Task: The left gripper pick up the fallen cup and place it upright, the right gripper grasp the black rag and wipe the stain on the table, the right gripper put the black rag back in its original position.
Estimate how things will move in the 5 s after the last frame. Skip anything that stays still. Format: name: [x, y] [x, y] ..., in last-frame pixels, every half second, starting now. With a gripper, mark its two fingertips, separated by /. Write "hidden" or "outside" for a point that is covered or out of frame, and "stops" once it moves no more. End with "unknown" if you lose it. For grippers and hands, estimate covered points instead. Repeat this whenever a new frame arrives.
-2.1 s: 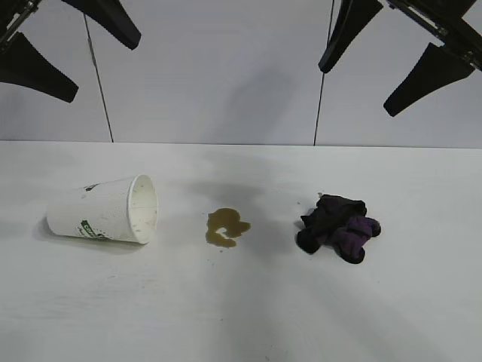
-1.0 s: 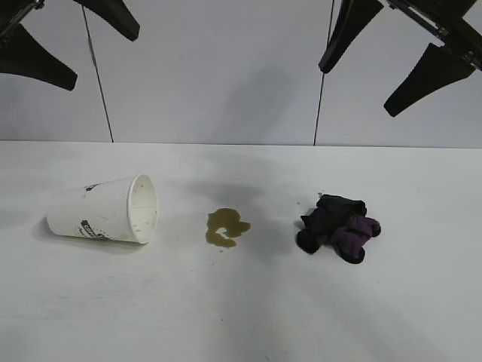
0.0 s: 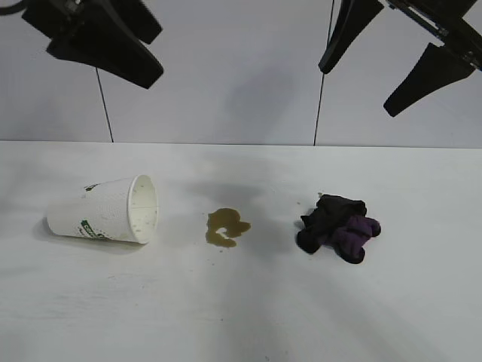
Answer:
white paper coffee cup: [105, 210] [105, 210] [105, 210] [105, 209] [107, 207] [126, 187] [114, 141] [88, 99] [84, 122] [95, 185] [100, 187]
robot's left gripper: [163, 52]/[155, 86] [156, 138]/[135, 180] [134, 172]/[112, 212] [141, 188]/[119, 227] [145, 197]/[126, 236] [155, 191]/[144, 223] [143, 72]/[160, 94] [93, 40]/[95, 43] [91, 99]/[101, 117] [104, 164]/[112, 182] [110, 156]/[116, 176]

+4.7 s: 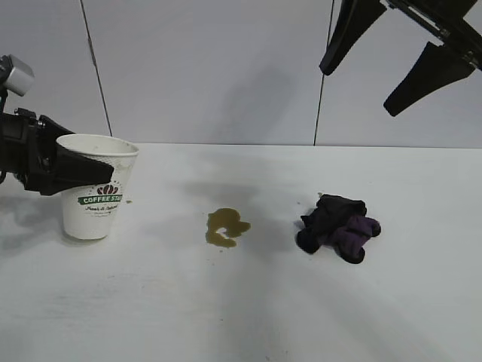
white paper coffee cup: [95, 185] [102, 188] stops
robot's left gripper: [105, 162]/[112, 182] [109, 156]/[116, 177] [108, 162]/[115, 185] [75, 200]/[78, 230] outside outside stops
robot's right gripper: [338, 83]/[378, 108] [338, 83]/[378, 108] [338, 83]/[378, 108] [338, 83]/[378, 108] [338, 83]/[378, 108] [338, 83]/[379, 108] [338, 83]/[379, 108] [339, 84]/[379, 108] [341, 86]/[381, 109] [341, 85]/[380, 108] [344, 157]/[381, 161]

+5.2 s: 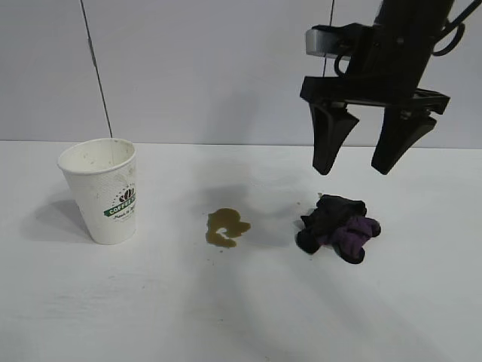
black and purple rag: [338, 228] [338, 228] [340, 227] [324, 201] [270, 202] [208, 212] [208, 220] [217, 225] [219, 229] [218, 214] [252, 206]
robot's right gripper: [331, 174]/[368, 174] [312, 212]/[344, 209] [324, 224]/[354, 217] [322, 202]/[327, 202] [238, 137]/[243, 137] [179, 182]/[184, 182] [195, 206]/[200, 205] [217, 199]/[221, 197] [209, 233]/[213, 232] [206, 209]/[210, 208] [242, 205]/[245, 203]

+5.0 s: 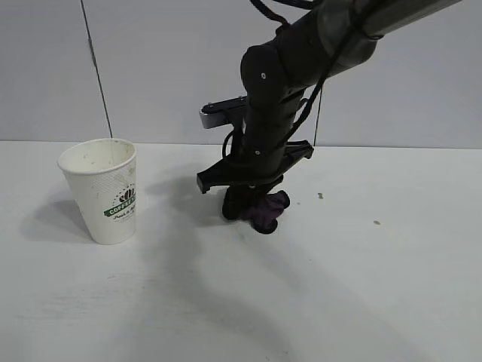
black and purple rag: [255, 205] [222, 253] [249, 230] [333, 202] [370, 234] [295, 246] [279, 241] stops
robot's right gripper: [247, 206]/[250, 204] [206, 252]/[210, 252] [240, 228]/[244, 227] [328, 202]/[332, 201] [363, 233]/[368, 233] [280, 242]/[284, 242] [262, 223]/[282, 223] [291, 161]/[314, 158] [449, 43]/[479, 43] outside outside

